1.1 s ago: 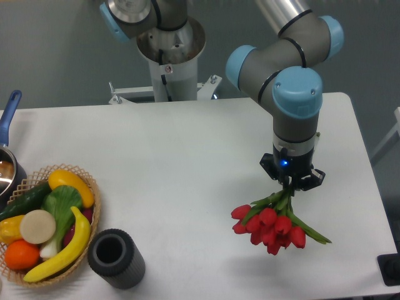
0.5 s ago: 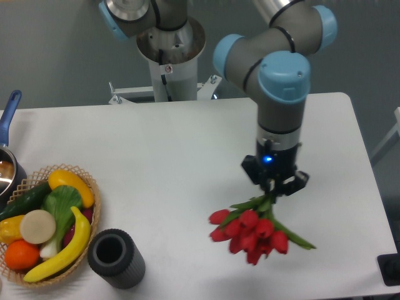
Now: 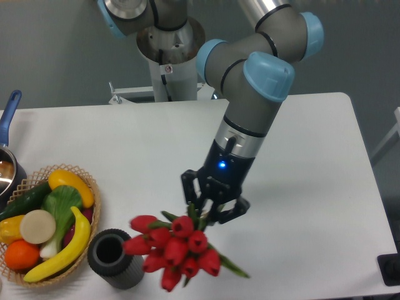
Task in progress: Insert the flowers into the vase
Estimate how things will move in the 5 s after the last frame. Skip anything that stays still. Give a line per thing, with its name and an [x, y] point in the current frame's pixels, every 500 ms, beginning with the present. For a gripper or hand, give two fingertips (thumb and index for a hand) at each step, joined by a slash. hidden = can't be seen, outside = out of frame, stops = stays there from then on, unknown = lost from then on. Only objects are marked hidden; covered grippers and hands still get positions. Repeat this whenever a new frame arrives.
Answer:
red tulip bouquet: [180, 245] [134, 242] [91, 236] [49, 242] [36, 246] [39, 249] [49, 254] [67, 255] [88, 253] [109, 245] [109, 242]
dark grey ribbed vase: [116, 259] [116, 259] [116, 259] [116, 259] [116, 259] [116, 259] [116, 259] [119, 257] [122, 255] [123, 255] [123, 251]
gripper: [191, 229]/[191, 229] [158, 246]/[158, 246] [116, 242]/[116, 242] [72, 257]/[72, 257] [60, 256]/[60, 256] [65, 257]/[64, 256] [73, 258]/[72, 256] [91, 262]/[89, 259] [115, 266]/[98, 241] [135, 251]/[108, 216] [150, 239]/[122, 206]

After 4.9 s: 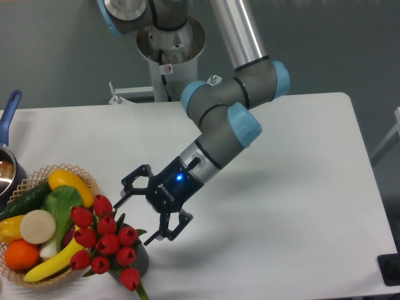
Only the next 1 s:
red tulip bouquet: [109, 246] [112, 230] [122, 171]
dark grey ribbed vase: [123, 254] [126, 243] [130, 196]
human hand: outside [135, 268]/[101, 247] [147, 214]/[110, 195]
gripper: [146, 241]/[118, 208] [193, 228]/[160, 198] [244, 225]/[209, 205]

